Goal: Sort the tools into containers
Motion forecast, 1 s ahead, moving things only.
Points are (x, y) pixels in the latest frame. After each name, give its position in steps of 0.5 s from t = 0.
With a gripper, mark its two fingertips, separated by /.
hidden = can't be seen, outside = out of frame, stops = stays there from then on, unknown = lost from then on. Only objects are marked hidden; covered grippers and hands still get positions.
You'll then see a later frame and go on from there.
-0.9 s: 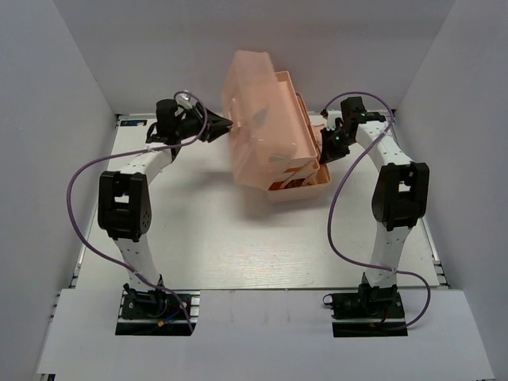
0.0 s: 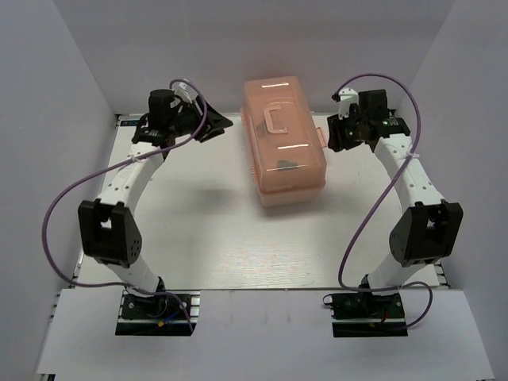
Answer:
robot's left gripper: (224, 130)/(232, 123) (207, 176)/(218, 172) (201, 187)/(213, 183)
robot's right gripper: (329, 146)/(340, 142) (322, 164)/(322, 164) (315, 168)/(315, 168)

